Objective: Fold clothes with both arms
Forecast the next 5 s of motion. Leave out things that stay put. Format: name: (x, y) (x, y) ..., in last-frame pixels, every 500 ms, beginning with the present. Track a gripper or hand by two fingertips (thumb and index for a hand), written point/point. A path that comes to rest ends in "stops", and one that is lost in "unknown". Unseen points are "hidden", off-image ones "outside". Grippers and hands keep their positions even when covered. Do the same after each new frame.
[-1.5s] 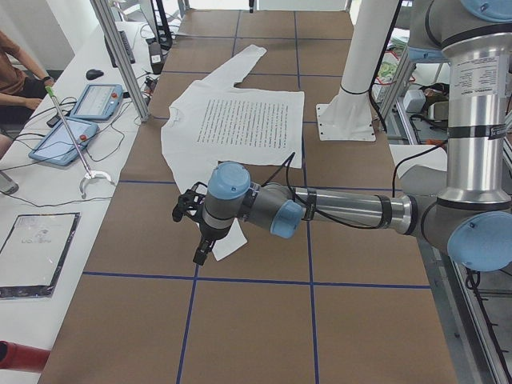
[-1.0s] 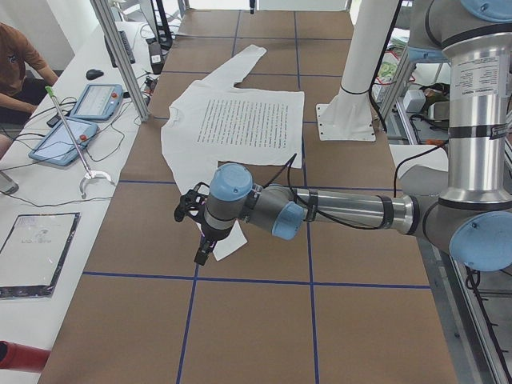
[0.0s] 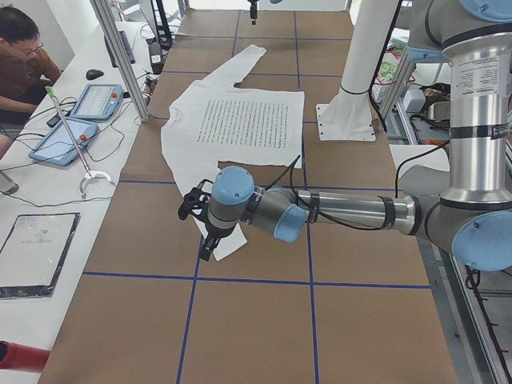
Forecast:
hand on the right: (55, 81)/(58, 84) outside outside outside outside outside outside (42, 74)/(37, 86) (42, 76)/(37, 86) (42, 79)/(37, 87) (42, 83)/(38, 88)
robot's left gripper: (207, 254)/(221, 229) (207, 255)/(221, 230) (207, 255)/(221, 230) (207, 255)/(221, 230) (208, 256)/(221, 230) (208, 256)/(221, 230) (207, 255)/(221, 230) (208, 255)/(221, 230) (207, 254)/(221, 229) (207, 251)/(221, 226) (207, 243)/(221, 219)
robot's right gripper: (254, 25)/(256, 19) (252, 35)/(253, 29) (251, 41)/(253, 36) (253, 45)/(254, 40) (252, 47)/(253, 42) (252, 47)/(253, 43) (253, 47)/(253, 44) (253, 46)/(253, 45) (251, 44)/(251, 44) (241, 44)/(241, 44) (223, 68)/(223, 68)

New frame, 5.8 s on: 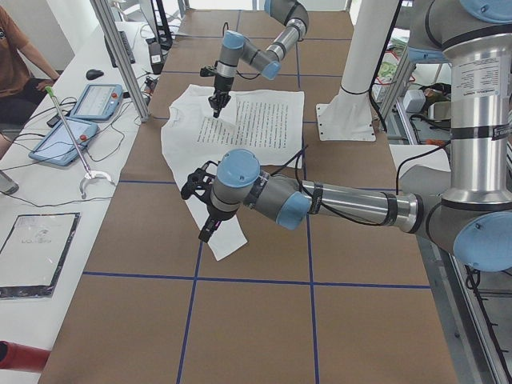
robot's left gripper: (206, 236)/(222, 212) (211, 237)/(226, 213) (212, 237)/(227, 213) (212, 237)/(227, 213) (215, 234)/(228, 209) (219, 231)/(229, 205) (218, 243)/(226, 218) (219, 257)/(227, 233) (215, 257)/(221, 236) (217, 261)/(222, 242) (218, 263)/(223, 247)
robot's right gripper: (216, 117)/(216, 117) (214, 127)/(214, 127) (212, 130)/(212, 130) (211, 134)/(212, 134) (206, 133)/(211, 132) (202, 122)/(215, 123) (213, 93)/(225, 94) (220, 65)/(231, 65) (220, 61)/(232, 61) stops

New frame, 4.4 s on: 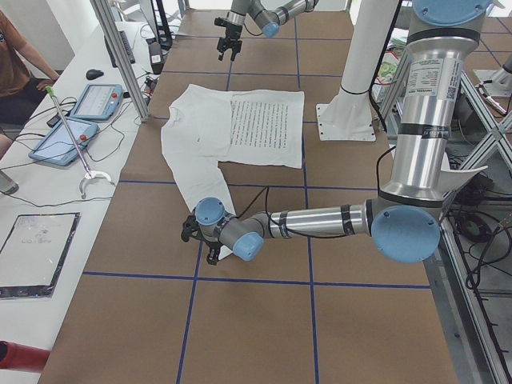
white printed long-sleeve shirt: (224, 142) (224, 142) (224, 141) (224, 141) (224, 140) (225, 137) (227, 133) (229, 128) (231, 126) stops
robot's left gripper: (216, 260)/(222, 241) (218, 263)/(223, 246) (218, 263)/(223, 249) (218, 261)/(222, 250) (217, 243)/(218, 242) (211, 197)/(212, 196) (208, 135)/(208, 135) (210, 90)/(211, 89) (220, 78)/(220, 77) (229, 79)/(229, 79) (231, 79)/(231, 78)
robot's right gripper: (221, 61)/(232, 61) (221, 61)/(232, 61) (221, 61)/(232, 61) (221, 61)/(232, 61) (221, 61)/(232, 61) (222, 60)/(233, 60) (227, 56)/(237, 56) (229, 54)/(239, 53) (232, 50)/(241, 48) (234, 44)/(242, 42) (233, 43)/(242, 41)

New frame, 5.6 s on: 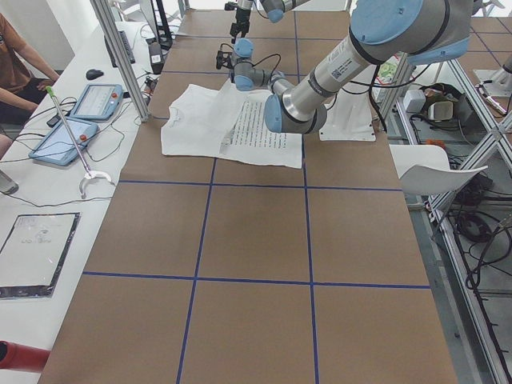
hand on the right: (42, 83)/(38, 88) (46, 84)/(42, 89) (53, 81)/(54, 86) stops
robot's left gripper: (232, 78)/(233, 76) (233, 79)/(234, 66) (239, 88)/(240, 76) (242, 107)/(245, 95) (244, 117)/(248, 105) (244, 117)/(247, 105) (244, 116)/(248, 104) (244, 116)/(248, 103) (244, 116)/(247, 103) (243, 116)/(247, 103) (246, 123)/(249, 110)
robot's right gripper: (234, 44)/(242, 41) (233, 44)/(242, 42) (243, 59)/(252, 57) (269, 76)/(279, 72) (287, 85)/(297, 81) (295, 89)/(305, 84) (297, 92)/(306, 87) (298, 94)/(307, 89) (298, 95)/(306, 91) (301, 94)/(301, 93) (301, 91)/(301, 91)

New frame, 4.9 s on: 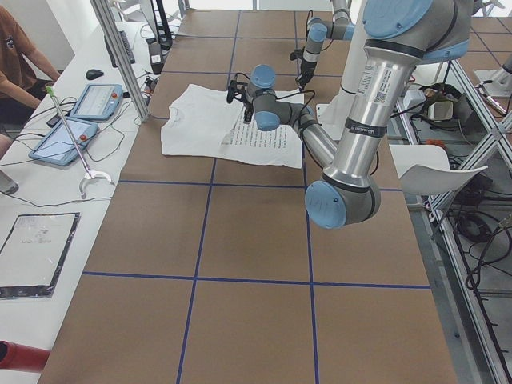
white printed long-sleeve shirt: (233, 126) (233, 126) (233, 126) (233, 126) (233, 126) (233, 126) (233, 126) (233, 126) (233, 126) (237, 124) (244, 121)
robot's left gripper: (245, 121)/(248, 109) (264, 146)/(264, 132) (292, 159)/(289, 147) (300, 165)/(297, 155) (301, 168)/(298, 158) (301, 169)/(298, 159) (301, 169)/(299, 161) (301, 168)/(299, 163) (300, 165)/(300, 165) (305, 155)/(305, 155) (323, 137)/(323, 137)
robot's right gripper: (301, 91)/(301, 91) (302, 90)/(302, 90) (302, 90)/(303, 90) (302, 89)/(302, 89) (302, 89)/(302, 89) (302, 89)/(303, 89) (302, 89)/(303, 89) (302, 89)/(303, 89) (303, 89)/(303, 89) (304, 85)/(304, 85) (308, 79)/(308, 79)

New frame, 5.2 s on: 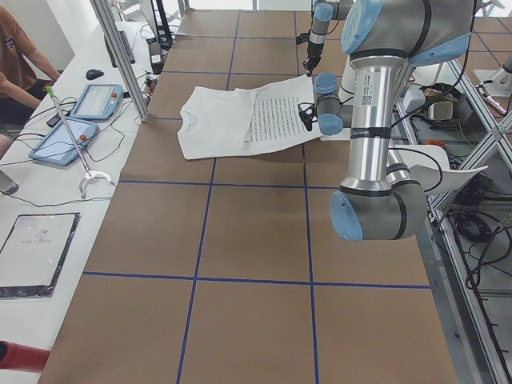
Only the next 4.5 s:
white printed long-sleeve shirt: (246, 120) (239, 120) (232, 121) (227, 121) (222, 121) (217, 121) (215, 123) (212, 126) (210, 129) (209, 130)
robot's left gripper: (326, 133)/(326, 133) (310, 120)/(310, 120) (271, 118)/(271, 118) (235, 127)/(235, 127) (212, 136)/(212, 136) (197, 143)/(197, 143) (192, 149)/(192, 149) (192, 151)/(192, 151) (188, 155)/(188, 155) (181, 166)/(181, 162)
robot's right gripper: (309, 76)/(309, 76) (299, 70)/(299, 70) (268, 67)/(268, 67) (235, 66)/(236, 66) (217, 73)/(217, 73) (207, 80)/(207, 80) (204, 84)/(205, 84) (202, 86)/(202, 86) (196, 84)/(201, 82) (207, 81)/(214, 79)

